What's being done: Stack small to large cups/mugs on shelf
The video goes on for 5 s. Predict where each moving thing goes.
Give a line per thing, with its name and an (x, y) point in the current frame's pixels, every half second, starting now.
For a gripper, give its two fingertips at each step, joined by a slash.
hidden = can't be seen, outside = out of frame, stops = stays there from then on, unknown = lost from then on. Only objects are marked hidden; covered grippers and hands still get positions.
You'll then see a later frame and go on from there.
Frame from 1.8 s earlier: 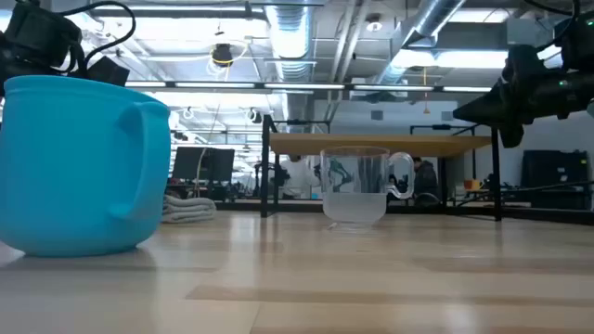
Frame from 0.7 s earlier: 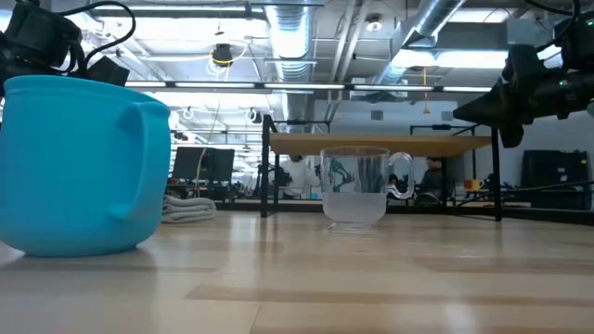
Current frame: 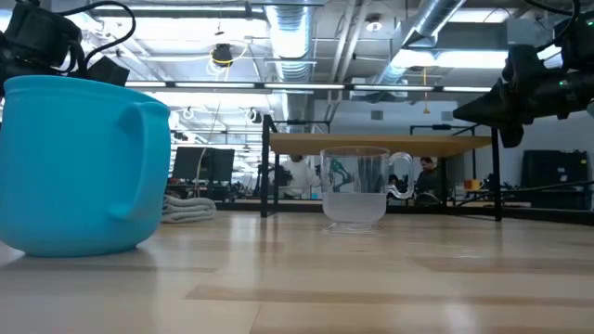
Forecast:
robot's left gripper: (162, 132)/(162, 132) (162, 132)/(162, 132) (162, 132)/(162, 132) (162, 132)/(162, 132) (162, 132)/(162, 132) (162, 132)/(162, 132) (163, 126)/(167, 121) (165, 41)/(163, 29) (190, 29)/(182, 15) (215, 25)/(206, 9) (223, 19)/(216, 0)

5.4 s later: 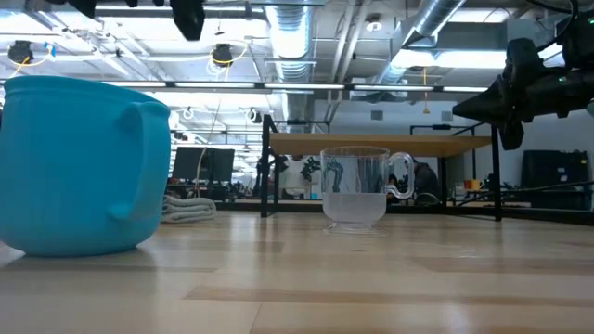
robot's left gripper: outside outside outside outside (231, 8)/outside (237, 6)/outside (294, 8)/outside (335, 58)/(329, 48) (339, 92)/(331, 84) (349, 137)/(343, 133) (351, 160)/(347, 160)
robot's right gripper: (452, 109)/(452, 112) (461, 44)/(459, 48) outside outside outside outside outside/(477, 4) outside/(476, 11) (484, 7)/(476, 21) stops

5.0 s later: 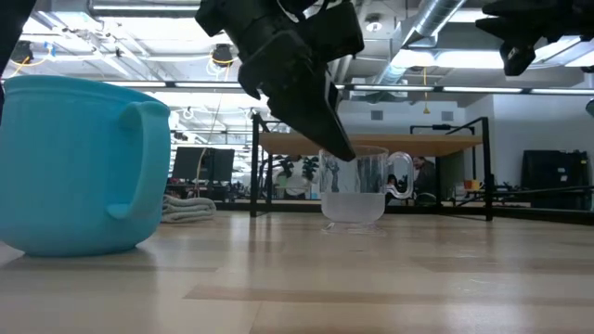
clear plastic mug: (361, 188) (359, 188) (348, 188) (342, 168) (347, 98) (326, 55) (307, 63) (301, 77) (299, 113) (295, 115) (294, 102)
robot's left gripper: (351, 160)/(347, 160) (346, 163)/(344, 163) (337, 168)/(335, 168) (337, 162)/(337, 162) (350, 72)/(350, 72) (325, 24)/(325, 24) (299, 51)/(299, 51) (286, 66)/(286, 66) (283, 105)/(283, 105) (277, 108)/(277, 108) (277, 92)/(277, 92)
robot's right gripper: (483, 11)/(475, 26) (483, 11)/(475, 26) (483, 11)/(475, 26) (483, 11)/(475, 26) (483, 12)/(475, 27) (482, 28)/(474, 42) (477, 33)/(471, 46) (466, 52)/(466, 63) stops

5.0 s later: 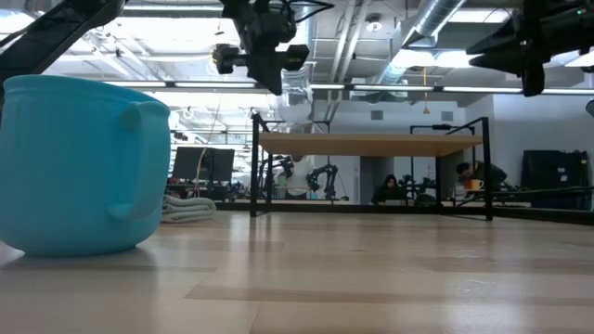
clear plastic mug: (294, 102) (291, 96) (293, 99) (294, 105) (298, 107) (301, 110) (300, 114) (301, 116) stops
robot's left gripper: (277, 92)/(277, 92) (274, 88)/(274, 88) (275, 86)/(275, 86) (277, 99)/(277, 99) (284, 100)/(284, 100) (286, 102)/(285, 102) (292, 104)/(287, 104) (294, 106)/(289, 106) (296, 105)/(291, 105) (293, 99)/(289, 99) (292, 64)/(289, 63)

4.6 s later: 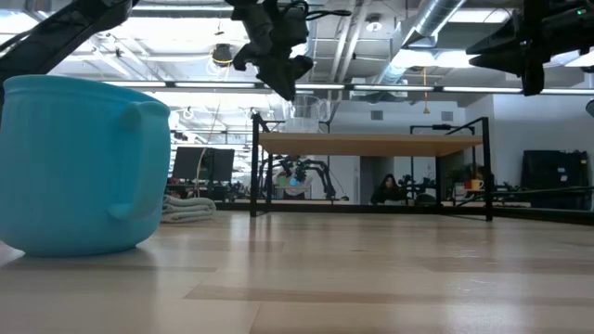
robot's left gripper: (293, 99)/(289, 99) (292, 48)/(290, 46) outside (274, 0)/outside outside (294, 10)/(294, 10) (261, 14)/(261, 14) (240, 43)/(240, 43) (241, 50)/(241, 50) (240, 56)/(240, 56) (238, 61)/(238, 61)
robot's right gripper: (465, 53)/(467, 63) (465, 53)/(467, 64) (465, 53)/(467, 64) (465, 53)/(467, 64) (465, 53)/(467, 64) (465, 53)/(467, 64) (465, 53)/(467, 64) (443, 54)/(445, 65) (403, 51)/(404, 59) (364, 62)/(365, 64) (340, 82)/(340, 82)

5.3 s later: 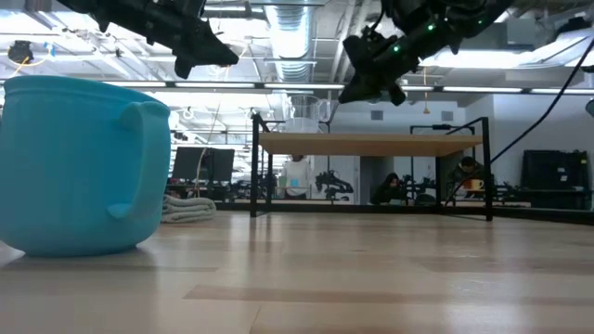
robot's left gripper: (238, 61)/(238, 61) (238, 61)/(238, 61) (237, 62)/(237, 62) (237, 64)/(237, 64) (235, 68)/(235, 68) (234, 70)/(234, 70) (234, 70)/(234, 70) (232, 75)/(232, 75) (232, 75)/(232, 75) (233, 73)/(233, 73) (234, 70)/(234, 70)
robot's right gripper: (338, 99)/(339, 100) (335, 106)/(335, 107) (333, 103)/(333, 103) (319, 115)/(320, 115) (309, 101)/(309, 101) (306, 101)/(306, 101) (302, 96)/(302, 96) (301, 94)/(301, 94) (299, 91)/(299, 91) (307, 64)/(307, 64) (352, 37)/(352, 40)

